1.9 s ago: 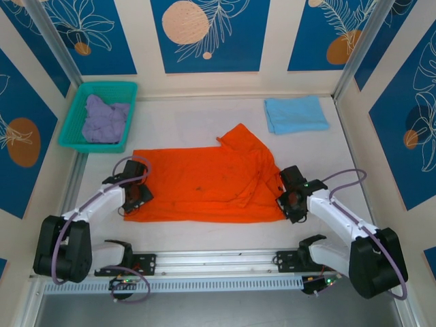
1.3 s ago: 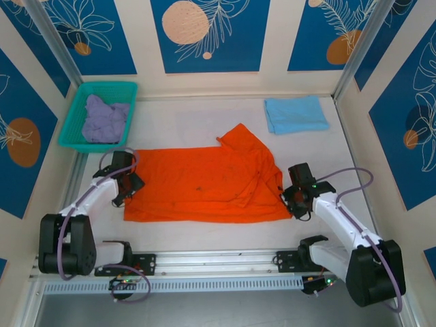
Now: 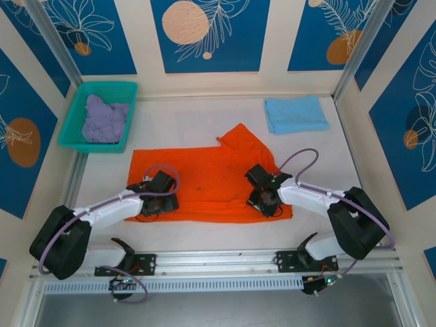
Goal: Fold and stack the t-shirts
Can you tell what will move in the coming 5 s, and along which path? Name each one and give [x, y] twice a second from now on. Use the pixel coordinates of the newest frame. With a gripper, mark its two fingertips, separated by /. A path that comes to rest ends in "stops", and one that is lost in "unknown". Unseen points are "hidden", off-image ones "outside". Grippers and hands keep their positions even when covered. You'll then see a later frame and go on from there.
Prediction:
orange t-shirt: [211, 182] [217, 190] stops
robot's left gripper: [155, 209]/[172, 205] [157, 216]/[174, 211] [153, 215]/[173, 211] [139, 163]/[155, 155] [138, 159]/[152, 153] [133, 159]/[147, 153] [135, 158]/[146, 153] [136, 159]/[144, 155] [138, 160]/[144, 157] [143, 160]/[146, 159] [141, 158]/[141, 158]
robot's right gripper: [253, 205]/[262, 211] [269, 218]/[277, 226] [276, 200]/[287, 212] [245, 126]/[259, 131] [244, 129]/[255, 132] [243, 129]/[248, 129] [245, 130]/[246, 130] [246, 133]/[246, 133] [247, 127]/[248, 127] [248, 128]/[249, 128] [249, 122]/[250, 122]

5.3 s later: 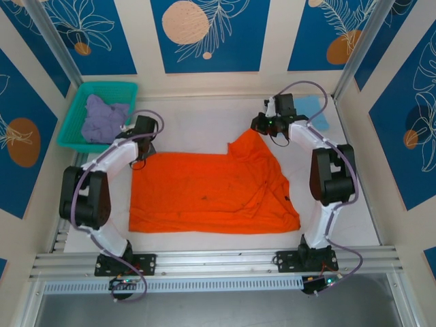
orange t-shirt: [217, 189] [215, 195] [215, 201] [215, 204] [215, 204] [211, 201] [208, 195] stops
robot's left gripper: [138, 153]/[138, 153] [132, 174]/[132, 174] [135, 178]/[135, 178] [130, 186]/[135, 182] [140, 178]/[147, 175] [152, 179]/[157, 177] [145, 175]/[150, 173] [147, 167]/[160, 162] [181, 173]/[194, 171] stops
robot's right gripper: [252, 125]/[252, 125] [257, 149]/[257, 149] [269, 173]/[269, 173] [273, 196]/[273, 196] [280, 197]/[288, 205] [265, 171]/[268, 173] [274, 166]/[278, 170] [273, 154]/[282, 163] [237, 169]/[248, 171] [233, 173]/[241, 174] [236, 179]/[237, 179]

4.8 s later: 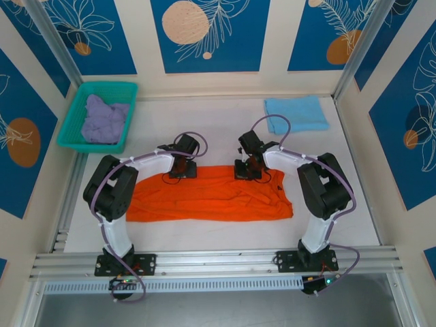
orange t-shirt: [209, 193] [209, 193] [209, 193] [209, 193] [209, 193] [209, 193] [205, 188] [190, 173] [189, 167] [202, 173] [204, 175]
robot's left gripper: [179, 174]/[191, 173] [178, 174]/[190, 173] [177, 173]/[190, 173] [177, 173]/[190, 173] [177, 173]/[190, 173] [176, 171]/[190, 171] [156, 188]/[172, 186] [155, 204]/[170, 203] [167, 209]/[181, 210] [211, 222]/[224, 226] [232, 221]/[248, 230]
robot's right gripper: [237, 177]/[239, 178] [234, 189]/[239, 190] [236, 193]/[248, 198] [252, 175]/[253, 176] [247, 199]/[248, 199] [260, 186]/[267, 190] [251, 172]/[258, 176] [222, 133]/[229, 136] [216, 117]/[224, 124] [241, 107]/[252, 115] [250, 155]/[258, 160]

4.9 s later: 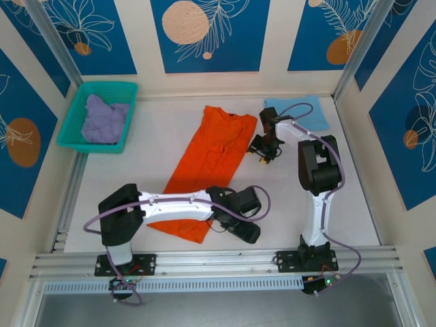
orange t-shirt: [204, 175] [204, 175] [200, 173] [196, 170] [196, 169] [198, 170] [200, 170] [204, 171] [209, 171] stops
robot's left gripper: [237, 228]/[252, 237] [178, 200]/[194, 202] [150, 217]/[167, 214] [154, 218]/[170, 216] [174, 218]/[191, 216] [171, 190]/[190, 187] [200, 146]/[215, 145] [205, 131]/[219, 131] [208, 127]/[221, 125] [211, 126]/[227, 122] [197, 127]/[219, 122]
robot's right gripper: [251, 154]/[260, 160] [241, 149]/[248, 152] [218, 137]/[225, 141] [211, 130]/[221, 135] [234, 160]/[245, 166] [217, 214]/[227, 218] [213, 222]/[219, 224] [217, 224]/[217, 224] [242, 223]/[242, 223] [244, 228]/[256, 233] [245, 226]/[258, 231]

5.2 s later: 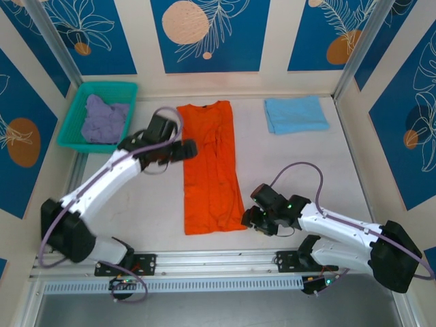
orange t-shirt: [211, 169] [211, 169] [211, 169] [211, 169] [211, 169] [210, 170] [210, 171] [209, 157] [209, 151] [210, 149] [211, 148]
robot's left gripper: [175, 156]/[194, 151] [169, 228]/[183, 225] [173, 230]/[184, 226] [174, 229]/[184, 226] [182, 229]/[191, 226] [187, 231]/[187, 231] [178, 234]/[178, 234] [176, 192]/[176, 192] [181, 163]/[181, 163] [186, 152]/[186, 152] [171, 151]/[184, 144]
robot's right gripper: [245, 223]/[257, 228] [242, 224]/[251, 227] [241, 223]/[248, 225] [243, 224]/[245, 225] [243, 224]/[245, 224] [244, 224]/[244, 225] [241, 235]/[241, 235] [238, 187]/[238, 187] [234, 157]/[234, 157] [238, 153]/[238, 154] [240, 144]/[248, 153]

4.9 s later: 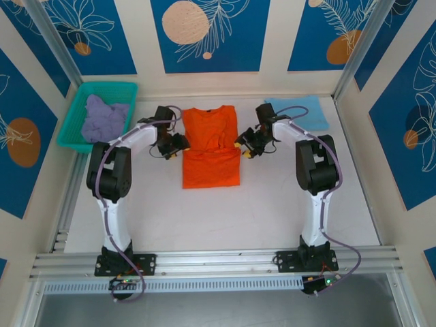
orange t-shirt: [211, 148] [211, 148] [211, 149] [207, 176] [212, 186] [212, 186] [212, 185] [212, 182] [215, 180] stops
robot's left gripper: [176, 155]/[187, 149] [182, 152]/[188, 150] [194, 182]/[198, 182] [186, 211]/[191, 211] [169, 221]/[175, 220] [185, 203]/[193, 202] [189, 195]/[200, 194] [196, 190]/[209, 190] [181, 183]/[192, 183] [172, 186]/[185, 184] [187, 225]/[197, 221]
robot's right gripper: [237, 146]/[243, 153] [235, 164]/[235, 165] [226, 181]/[226, 181] [223, 212]/[224, 212] [232, 219]/[237, 220] [234, 201]/[236, 202] [235, 188]/[237, 189] [233, 180]/[236, 182] [235, 177]/[239, 180] [243, 178]/[253, 186] [249, 210]/[262, 216]

